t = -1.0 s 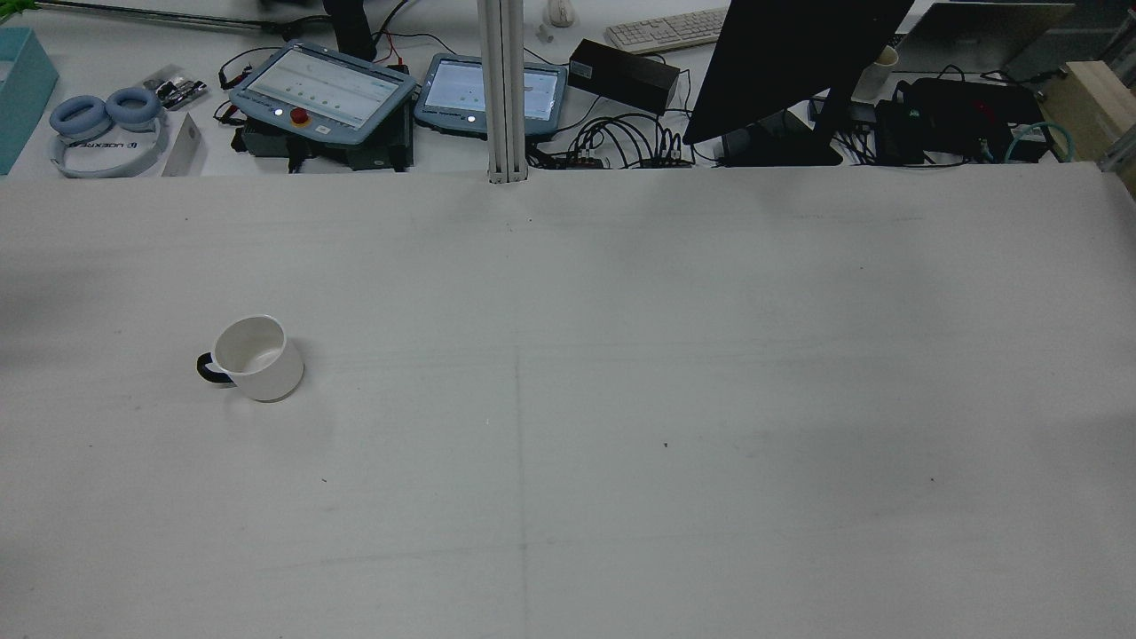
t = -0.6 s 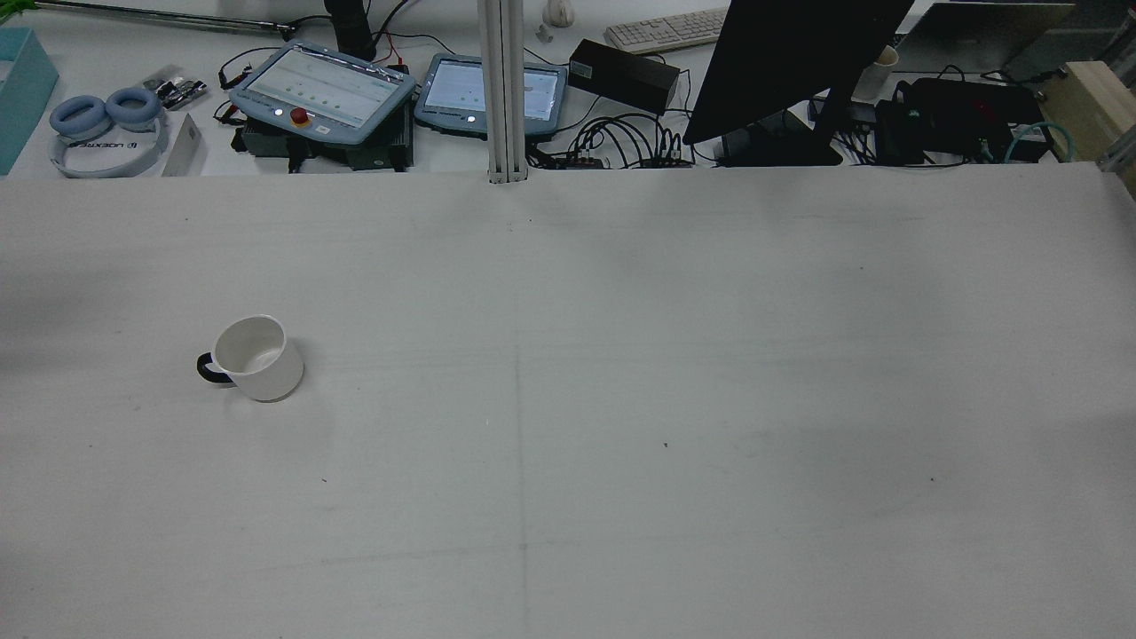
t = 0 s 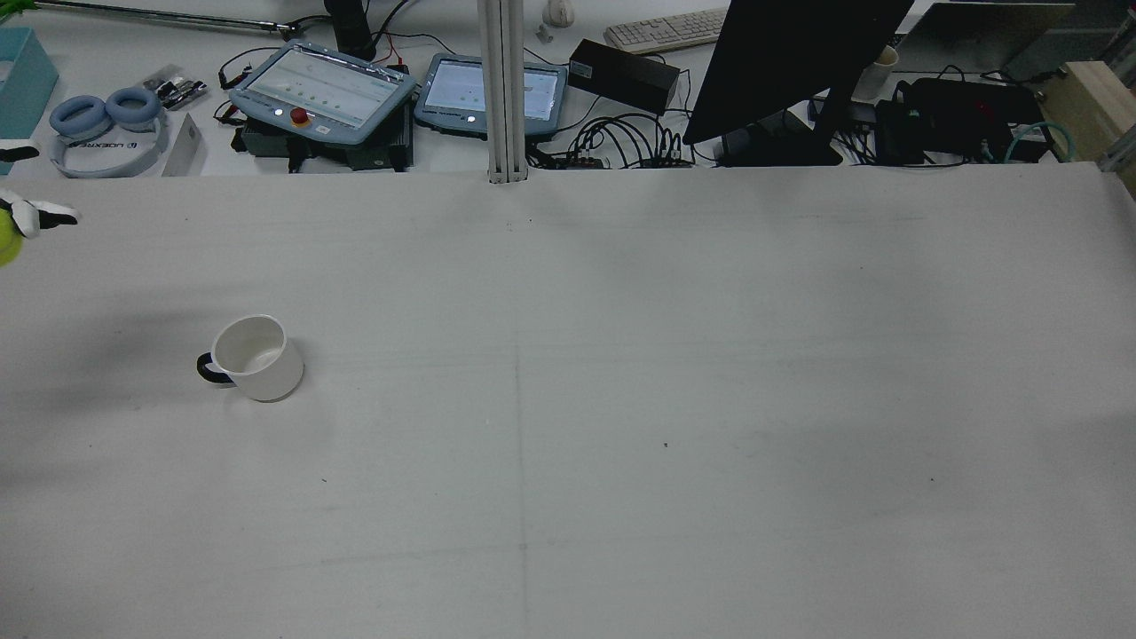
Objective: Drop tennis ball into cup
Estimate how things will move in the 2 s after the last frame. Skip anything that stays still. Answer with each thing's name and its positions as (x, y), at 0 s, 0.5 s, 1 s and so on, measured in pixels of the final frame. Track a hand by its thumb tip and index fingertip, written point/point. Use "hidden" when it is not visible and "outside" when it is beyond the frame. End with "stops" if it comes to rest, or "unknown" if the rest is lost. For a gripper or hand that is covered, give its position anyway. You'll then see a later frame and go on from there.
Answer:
yellow tennis ball: (0, 236) (86, 273) (158, 289) (252, 347) (257, 351)
robot hand: (0, 268)/(37, 153) (95, 306)/(153, 200) (167, 314)/(217, 213) (178, 343)/(241, 239) (172, 341)/(236, 238)

